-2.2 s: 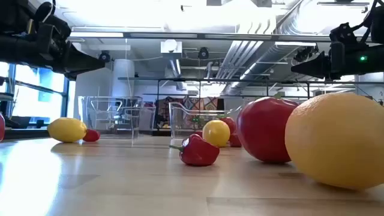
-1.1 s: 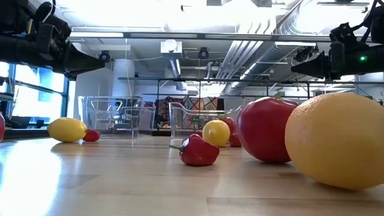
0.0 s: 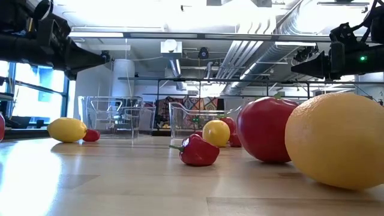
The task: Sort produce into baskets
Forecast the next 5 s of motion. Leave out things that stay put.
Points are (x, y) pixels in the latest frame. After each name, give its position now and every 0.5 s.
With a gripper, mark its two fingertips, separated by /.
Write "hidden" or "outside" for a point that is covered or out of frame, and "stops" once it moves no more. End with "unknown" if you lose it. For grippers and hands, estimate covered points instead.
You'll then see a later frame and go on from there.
robot's left gripper: (105, 61)/(105, 61) (106, 53)/(106, 53) (123, 65)/(123, 65) (155, 53)/(155, 53) (179, 61)/(179, 61) (196, 82)/(195, 81) (207, 70)/(207, 69) (201, 75)/(201, 74) (203, 78)/(203, 78) (222, 75)/(222, 75) (238, 102)/(238, 103)

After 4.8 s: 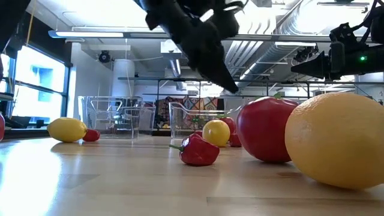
yellow lemon: (216, 133) (216, 133) (216, 133) (213, 133) (209, 133) stops
robot's left gripper: (236, 94)/(236, 94) (239, 103)/(239, 104) (238, 104)/(239, 104) (239, 125)/(240, 126) (232, 131)/(231, 134) (227, 128)/(224, 131) (234, 122)/(233, 124) (240, 134)/(236, 139) (241, 135)/(239, 141) (243, 144)/(240, 149) (258, 124)/(257, 128)

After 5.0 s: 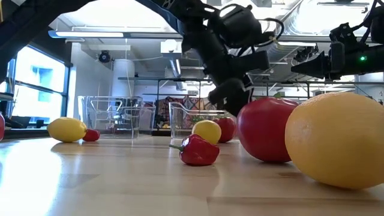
red strawberry: hidden hidden (277, 83) (274, 82) (252, 65) (233, 50) (233, 43) (233, 39) (232, 38) hidden hidden
robot's left gripper: (258, 124)/(257, 128) (271, 102)/(274, 103) (282, 84)/(286, 83) (279, 83)/(283, 82) (253, 57)/(255, 53) (239, 54)/(240, 48) (240, 45)/(240, 38) (242, 36)/(242, 30) (242, 39)/(243, 31) (238, 48)/(239, 36) (231, 47)/(232, 37)
robot's right gripper: (291, 71)/(291, 71) (291, 71)/(291, 71) (291, 71)/(291, 71) (291, 71)/(291, 71) (290, 67)/(290, 67) (280, 51)/(280, 51) (253, 41)/(254, 43) (228, 38)/(232, 35) (226, 40)/(228, 38) (237, 41)/(240, 38) (270, 57)/(273, 56)

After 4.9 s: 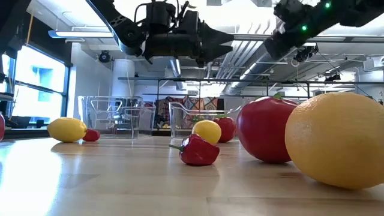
robot's left gripper: (233, 48)/(234, 38) (228, 42)/(228, 35) (225, 48)/(226, 40) (225, 52)/(225, 45) (225, 52)/(225, 44) (225, 51)/(225, 45) (223, 51)/(223, 44) (196, 43)/(195, 41) (160, 52)/(160, 52) (150, 71)/(150, 71) (98, 50)/(98, 50)
robot's right gripper: (269, 51)/(272, 49) (283, 89)/(285, 88) (293, 121)/(295, 121) (296, 131)/(300, 129) (295, 127)/(303, 124) (292, 100)/(300, 97) (280, 82)/(284, 81) (258, 67)/(258, 68) (244, 68)/(244, 68) (241, 67)/(241, 67) (239, 59)/(239, 59)

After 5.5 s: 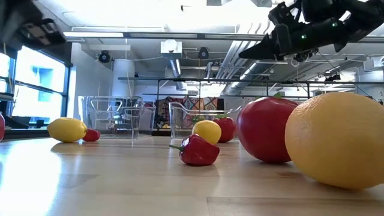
robot's left gripper: outside outside outside outside outside outside outside outside outside outside (135, 54)/(132, 44)

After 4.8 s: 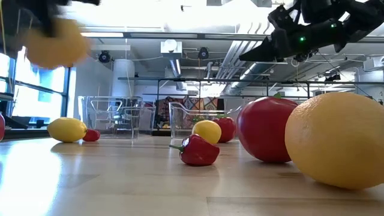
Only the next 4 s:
oval tan potato: (56, 43) (170, 46) (187, 31) (191, 29) (195, 29) (199, 35) (201, 46) (204, 64) (206, 83)
robot's left gripper: (72, 59)/(64, 42) (175, 52)/(174, 46) (192, 35)/(191, 28) (195, 35)/(193, 28) (202, 33)/(202, 26) (202, 36)/(202, 29) (192, 36)/(196, 32) (180, 45)/(184, 42) (173, 46)/(177, 43)
robot's right gripper: (238, 59)/(238, 59) (237, 54)/(237, 55) (217, 51)/(217, 58) (194, 35)/(196, 47) (193, 33)/(196, 41) (195, 39)/(197, 46) (197, 50)/(200, 55) (204, 68)/(210, 71) (206, 80)/(212, 82)

